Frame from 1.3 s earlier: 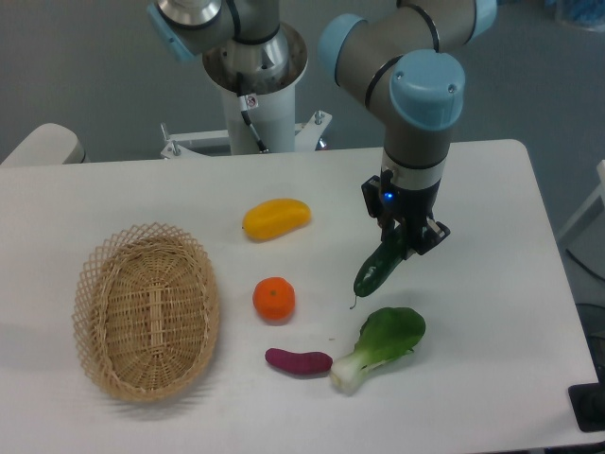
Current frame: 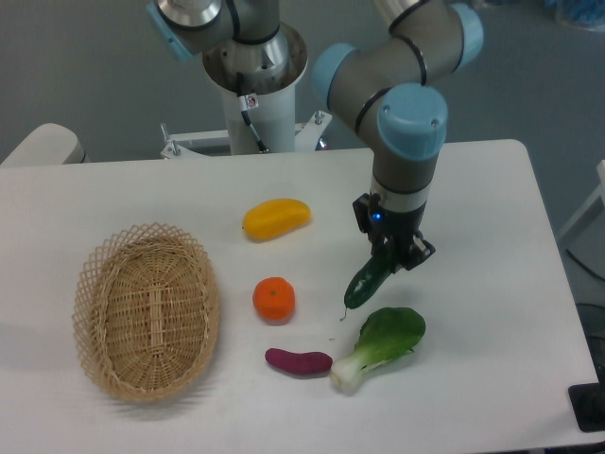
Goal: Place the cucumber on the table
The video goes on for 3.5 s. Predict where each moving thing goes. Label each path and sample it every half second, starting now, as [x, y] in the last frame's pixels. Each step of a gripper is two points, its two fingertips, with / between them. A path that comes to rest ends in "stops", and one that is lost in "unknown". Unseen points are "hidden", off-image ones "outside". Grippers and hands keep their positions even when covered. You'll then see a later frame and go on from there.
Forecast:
dark green cucumber: [377, 269] [393, 268] [402, 253] [383, 248] stops
gripper: [389, 262]/[382, 256] [395, 275]/[390, 269] [416, 248]/[412, 242] [393, 245]/[389, 239] [406, 259]/[377, 223] [422, 282]/[388, 245] [446, 270]/[406, 235] [507, 233]/[467, 195]

